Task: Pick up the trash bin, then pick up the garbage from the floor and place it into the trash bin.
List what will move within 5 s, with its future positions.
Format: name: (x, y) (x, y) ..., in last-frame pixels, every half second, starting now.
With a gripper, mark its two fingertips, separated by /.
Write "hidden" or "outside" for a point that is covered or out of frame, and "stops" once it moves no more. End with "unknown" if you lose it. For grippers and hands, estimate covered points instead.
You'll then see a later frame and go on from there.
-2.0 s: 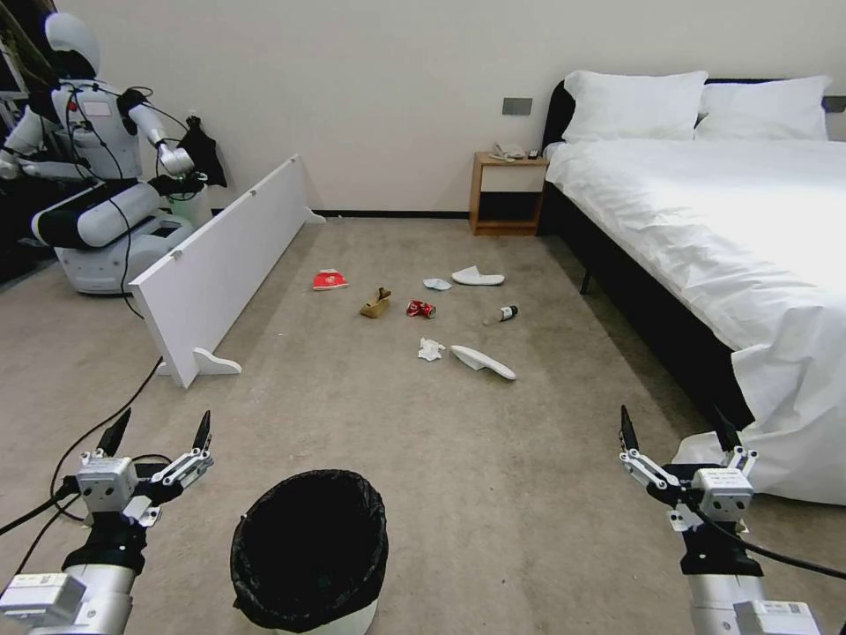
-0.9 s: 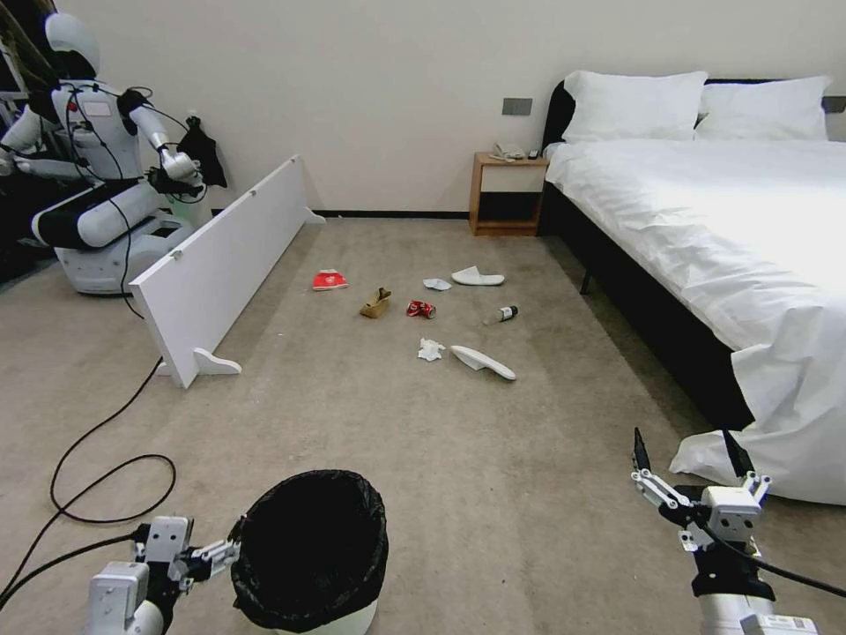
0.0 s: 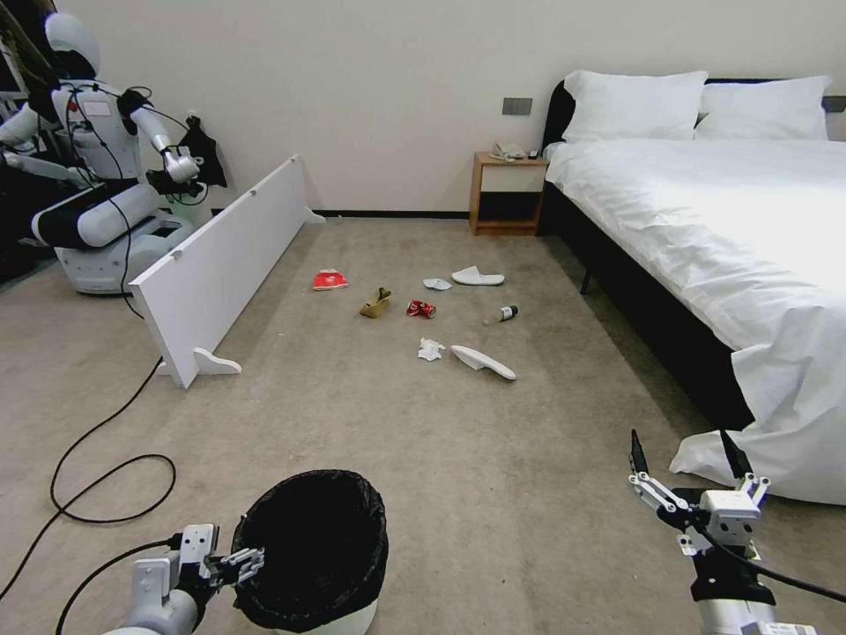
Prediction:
trash bin with black liner: (311, 558) (311, 558) (309, 558) (307, 559) (288, 546) (270, 523) (266, 511) stops
white slipper: (482, 362) (482, 362) (482, 362) (482, 362) (482, 362) (482, 362) (483, 367) (486, 377) (488, 387) (491, 400) (496, 417)
crumpled white tissue: (431, 349) (431, 349) (431, 349) (431, 349) (431, 349) (431, 349) (431, 353) (432, 363) (432, 373) (432, 384) (434, 400)
robot's left gripper: (197, 548)/(258, 545) (217, 551)/(265, 547) (242, 550)/(256, 548) (251, 550)/(255, 550) (215, 531)/(218, 531) (199, 498)/(202, 498) (187, 492)/(191, 492) (189, 492)/(193, 492) (191, 492)/(194, 491) stops
robot's right gripper: (722, 438)/(634, 438) (726, 437)/(637, 437) (728, 436)/(638, 436) (729, 436)/(638, 437) (734, 461)/(645, 460) (702, 480)/(620, 483) (671, 493)/(596, 501) (666, 493)/(592, 502) stops

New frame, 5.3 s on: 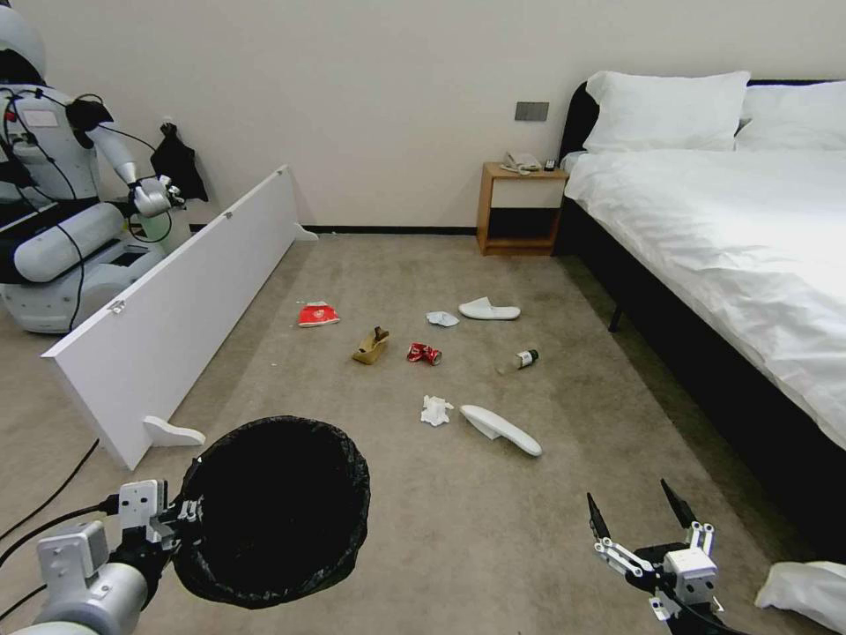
white slipper: (500, 429) (508, 459) (516, 499) (521, 519) (526, 539) (529, 552) stops
crumpled white tissue: (436, 410) (438, 438) (439, 472) (440, 490) (441, 508) (442, 519) stops
robot's left gripper: (198, 491)/(201, 490) (199, 490)/(203, 489) (200, 489)/(203, 489) (200, 489)/(203, 488) (200, 489)/(203, 489) (196, 493)/(200, 492) (187, 488)/(190, 488) (187, 488)/(191, 487) (183, 486)/(186, 486) (181, 489)/(185, 488) (177, 494)/(181, 494)
robot's right gripper: (664, 489)/(591, 501) (664, 489)/(591, 501) (665, 489)/(591, 501) (665, 488)/(591, 501) (673, 486)/(598, 497) (657, 507)/(592, 521) (631, 527)/(578, 547) (592, 532)/(546, 559) (577, 548)/(535, 578) (571, 535)/(531, 564) (546, 513)/(508, 540)

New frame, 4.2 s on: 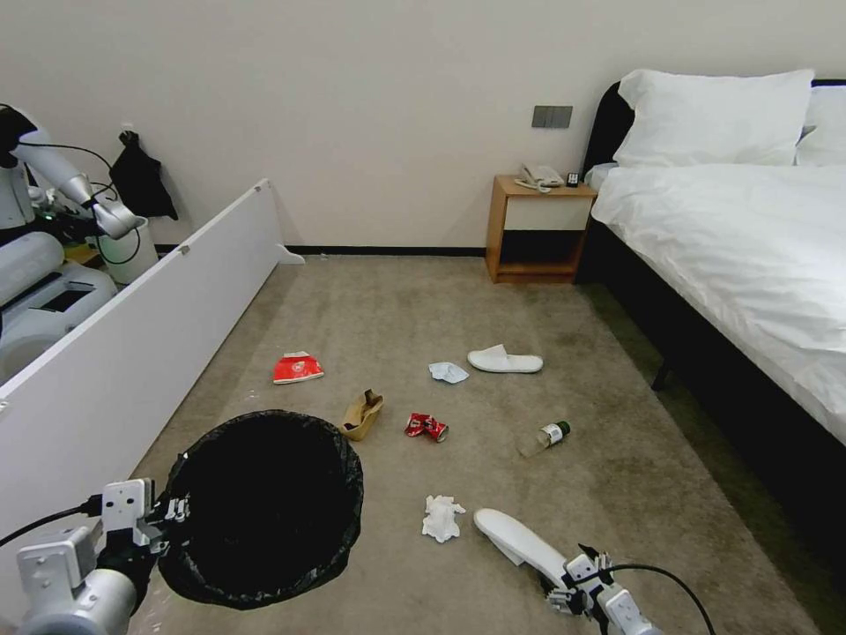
robot's right gripper: (583, 549)/(542, 578) (561, 523)/(521, 552) (542, 514)/(504, 540) (518, 509)/(480, 534) (513, 512)/(475, 536) (514, 516)/(486, 533) (507, 521)/(500, 525) (505, 522)/(505, 522) (520, 513)/(502, 524) (517, 504)/(480, 528) (506, 514)/(470, 541)

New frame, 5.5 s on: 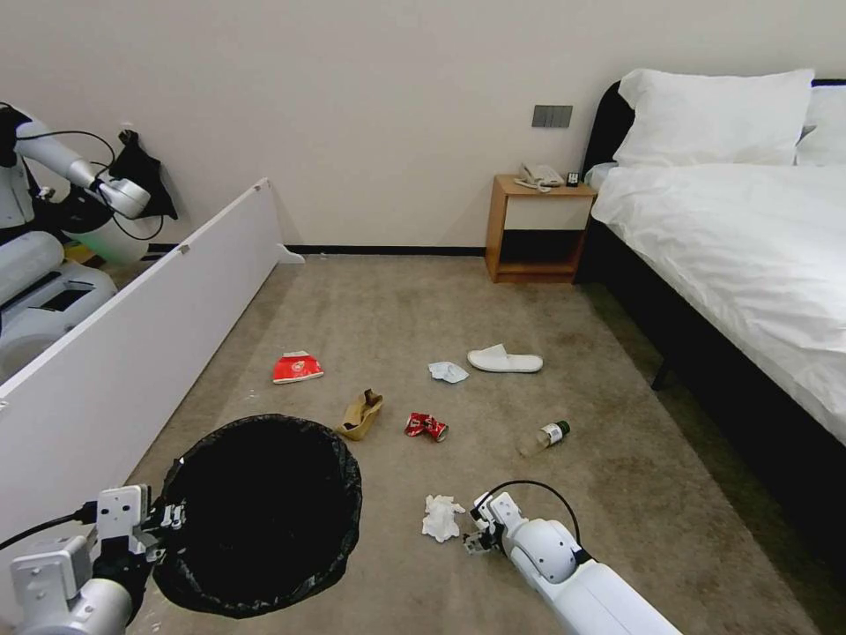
trash bin with black liner: (258, 516) (258, 516) (258, 516) (259, 516) (259, 516) (266, 520) (274, 526) (280, 534) stops
white slipper: (529, 552) (529, 552) (529, 552) (529, 552) (530, 552) (541, 479) (555, 388) (555, 275) (439, 179) (319, 276) (299, 347)
robot's left gripper: (178, 492)/(181, 492) (178, 492)/(181, 491) (177, 492)/(181, 492) (178, 493)/(181, 492) (177, 491)/(181, 491) (176, 492)/(180, 492) (190, 501)/(194, 501) (206, 510)/(210, 509) (206, 513)/(209, 512) (206, 510)/(209, 510) (203, 505)/(207, 505)
robot's right gripper: (501, 511)/(466, 538) (504, 514)/(470, 542) (506, 516)/(472, 543) (503, 520)/(476, 542) (503, 527)/(494, 533) (503, 526)/(503, 526) (550, 423)/(549, 423) (571, 245)/(570, 246) (470, 152)/(470, 153) (313, 233)/(313, 233) (315, 332)/(315, 333)

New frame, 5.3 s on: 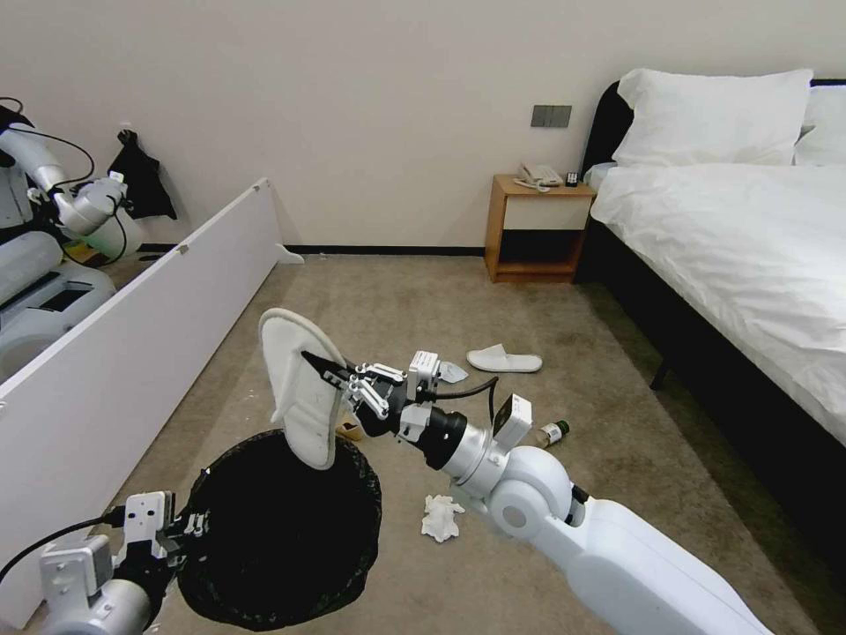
trash bin with black liner: (280, 529) (281, 527) (281, 527) (280, 527) (270, 524) (236, 522) (200, 530) (193, 537) stops
white slipper: (303, 386) (297, 416) (299, 465) (299, 506) (289, 502) (257, 500) (222, 505) stops
crumpled white tissue: (442, 519) (442, 519) (442, 519) (442, 519) (442, 519) (442, 519) (442, 519) (442, 520) (442, 533) (442, 552) (442, 566)
robot's left gripper: (205, 503)/(208, 503) (205, 500)/(209, 500) (206, 499)/(209, 499) (206, 500)/(209, 500) (197, 501)/(200, 500) (161, 502)/(164, 501) (110, 514)/(114, 513) (107, 523)/(110, 522) (110, 522)/(114, 521) stops
robot's right gripper: (311, 358)/(311, 358) (300, 385)/(299, 386) (308, 413)/(297, 424) (304, 412)/(269, 449) (357, 353)/(313, 386) (535, 385)/(488, 392) (610, 462)/(555, 466) (611, 501)/(555, 506) stops

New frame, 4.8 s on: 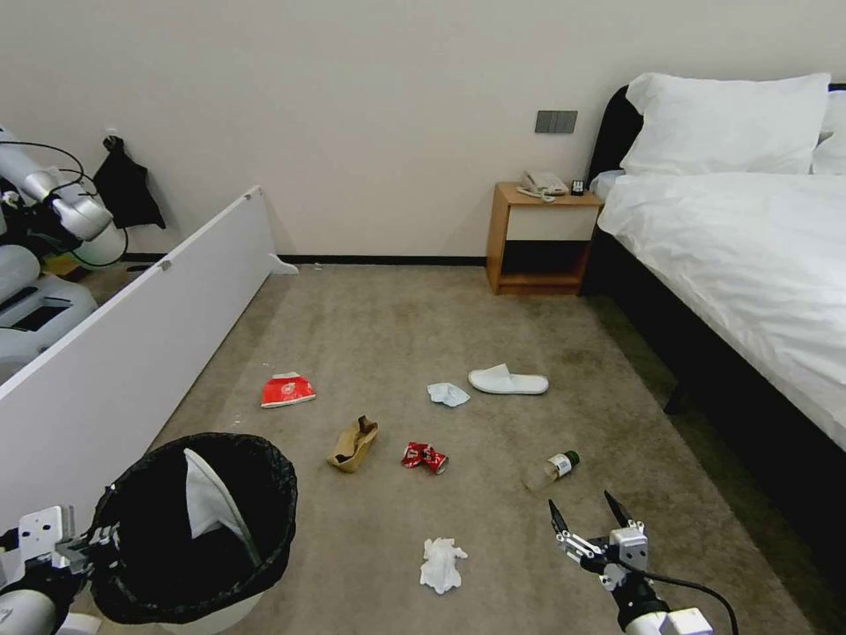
trash bin with black liner: (196, 537) (197, 537) (197, 535) (196, 533) (194, 534) (194, 534) (192, 534) (196, 533) (211, 535) (232, 540) (235, 541)
white slipper: (218, 508) (218, 509) (219, 507) (219, 506) (217, 508) (216, 508) (216, 508) (219, 507) (233, 511) (253, 518) (256, 520)
crumpled white tissue: (442, 565) (442, 569) (442, 569) (442, 569) (442, 569) (441, 569) (440, 564) (440, 546) (435, 487) (363, 371) (266, 307)
robot's left gripper: (114, 520)/(117, 519) (115, 521)/(118, 520) (114, 520)/(117, 519) (109, 518)/(113, 516) (109, 520)/(112, 519) (107, 521)/(110, 520) (105, 520)/(109, 519) (104, 519)/(108, 518) (125, 516)/(129, 515) (156, 519)/(160, 518) (155, 521)/(158, 520)
robot's right gripper: (607, 499)/(552, 506) (580, 506)/(528, 519) (508, 536)/(462, 555) (464, 543)/(421, 562) (474, 548)/(432, 565) (466, 550)/(426, 566) (457, 561)/(436, 569) (446, 564)/(446, 564) (448, 500)/(448, 500) (403, 374)/(402, 374) (197, 357)/(197, 357)

